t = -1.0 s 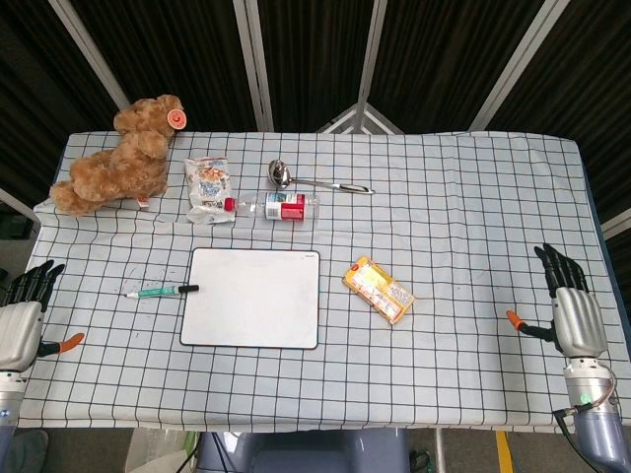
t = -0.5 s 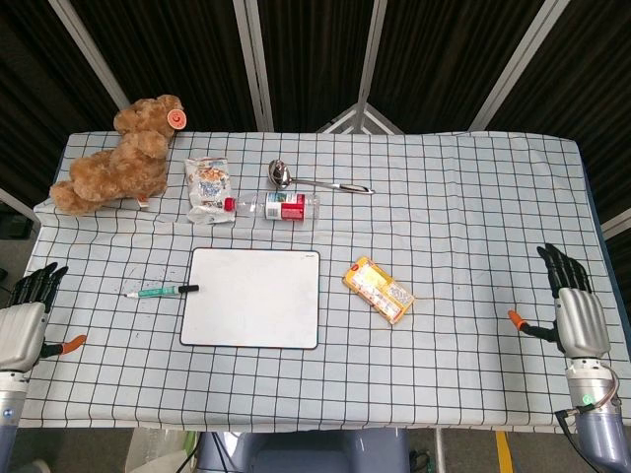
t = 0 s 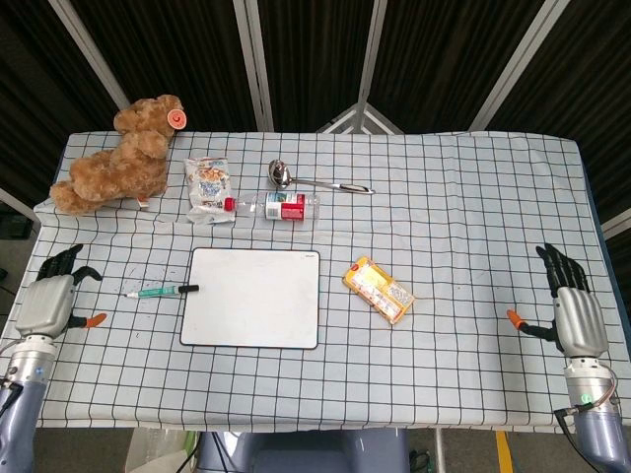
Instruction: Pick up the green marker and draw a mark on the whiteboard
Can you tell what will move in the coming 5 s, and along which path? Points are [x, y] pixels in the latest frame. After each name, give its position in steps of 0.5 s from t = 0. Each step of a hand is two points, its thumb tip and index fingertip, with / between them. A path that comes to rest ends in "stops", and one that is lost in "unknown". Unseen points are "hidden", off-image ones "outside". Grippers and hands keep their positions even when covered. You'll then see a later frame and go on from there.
green marker with black cap: [162, 292] [162, 292] [162, 292] [163, 292] [167, 294] [202, 275] [254, 276] [280, 287] [280, 284] [264, 274] [240, 256]
left robot hand: [106, 315]/[102, 279] [136, 303]/[133, 279] [158, 299]/[156, 284] [167, 299]/[167, 287] [172, 299]/[171, 288] [207, 279]/[203, 269] [260, 279]/[255, 269] [285, 291]/[281, 280] [285, 288]/[281, 278] [268, 279]/[264, 269] [245, 260]/[240, 250]

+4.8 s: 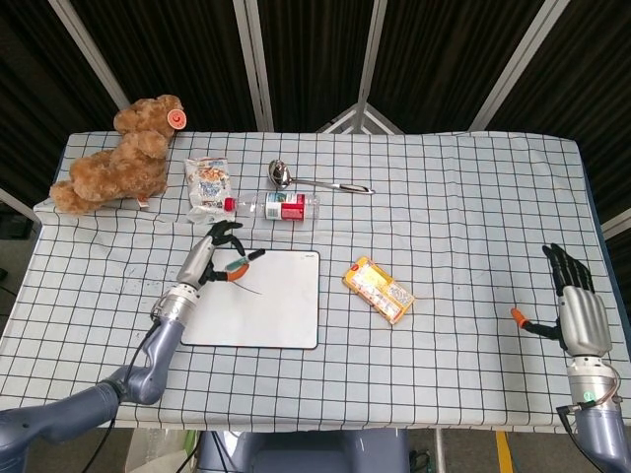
green marker with black cap: [244, 261] [236, 247] [251, 270] [256, 275] [260, 275] [264, 276] [264, 279] [250, 289] [229, 282] [186, 277] [179, 275]
left robot hand: [247, 265]/[244, 255] [241, 252]/[236, 242] [256, 274]/[251, 265] [262, 278]/[257, 268] [265, 278]/[261, 268] [268, 280]/[264, 270] [268, 283]/[264, 274] [255, 292]/[250, 283] [234, 287]/[229, 276] [191, 282]/[188, 272] [180, 290]/[178, 274]

